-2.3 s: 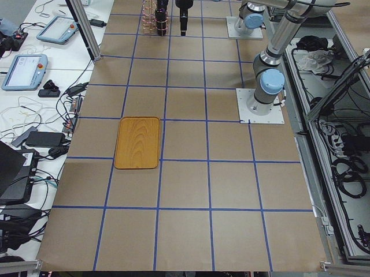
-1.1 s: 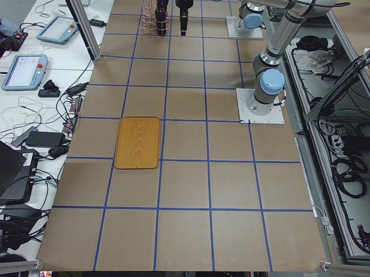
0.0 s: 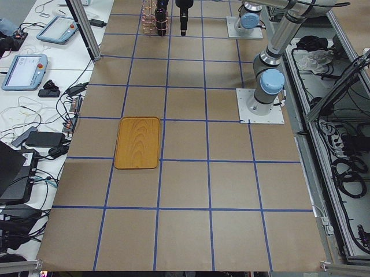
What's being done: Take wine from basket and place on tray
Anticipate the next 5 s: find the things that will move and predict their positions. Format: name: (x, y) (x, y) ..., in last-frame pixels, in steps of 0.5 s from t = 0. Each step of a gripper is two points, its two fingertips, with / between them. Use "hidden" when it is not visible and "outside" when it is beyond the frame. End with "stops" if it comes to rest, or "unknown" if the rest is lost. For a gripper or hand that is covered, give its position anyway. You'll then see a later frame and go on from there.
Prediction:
robot's right gripper: outside outside outside stops

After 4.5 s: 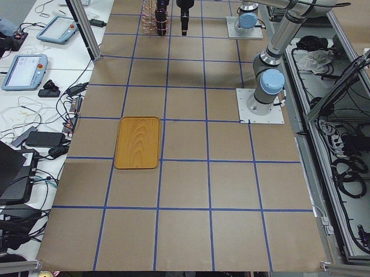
dark wine bottle: (162, 10) (162, 8) (162, 5) (163, 3) (163, 2) (163, 1) (164, 1) (165, 1) (168, 1) (171, 7) (172, 20)

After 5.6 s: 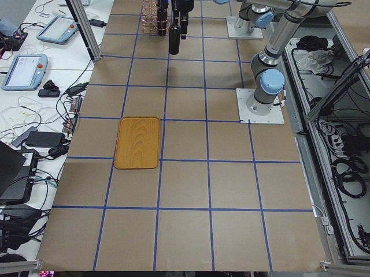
dark wine bottle: (175, 37) (174, 41) (173, 45) (172, 48) stops
robot's left gripper: (183, 39)/(184, 26) (181, 41)/(181, 28) (180, 41)/(181, 28) (180, 42)/(182, 29) (181, 41)/(182, 28) (181, 41)/(182, 28) (181, 37)/(181, 24) (179, 30)/(180, 17) (174, 31)/(174, 20) (172, 35)/(171, 25) (175, 40)/(174, 30)
robot's right gripper: (178, 23)/(177, 20) (175, 31)/(175, 28) (176, 34)/(175, 31) (176, 35)/(175, 32) (175, 37)/(174, 34) (176, 34)/(174, 26) (168, 12)/(169, 4) outside outside outside outside

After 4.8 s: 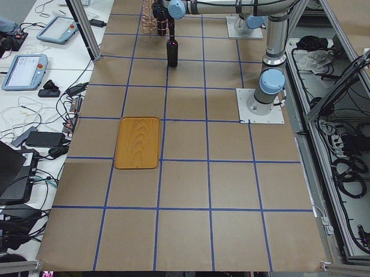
dark wine bottle: (172, 50) (172, 50) (172, 50) (172, 50) (171, 50) (170, 50) (167, 53) (160, 65) (148, 88) (141, 106) (139, 119)
robot's left gripper: (173, 38)/(173, 28) (175, 41)/(174, 31) (174, 41)/(173, 32) (173, 41)/(172, 35) (172, 40)/(171, 35) (171, 39)/(171, 35) (167, 40)/(167, 36) (158, 59)/(158, 54) (145, 78)/(145, 73) (134, 99)/(135, 94) (134, 109)/(135, 104)

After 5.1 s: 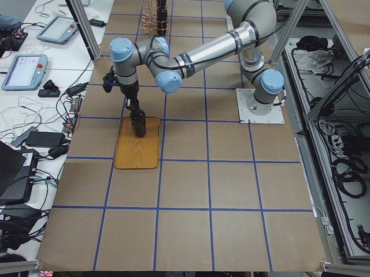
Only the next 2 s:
robot's left gripper: (134, 110)/(135, 105) (135, 112)/(137, 104) (138, 107)/(141, 92) (151, 62)/(155, 49) (166, 33)/(169, 21)

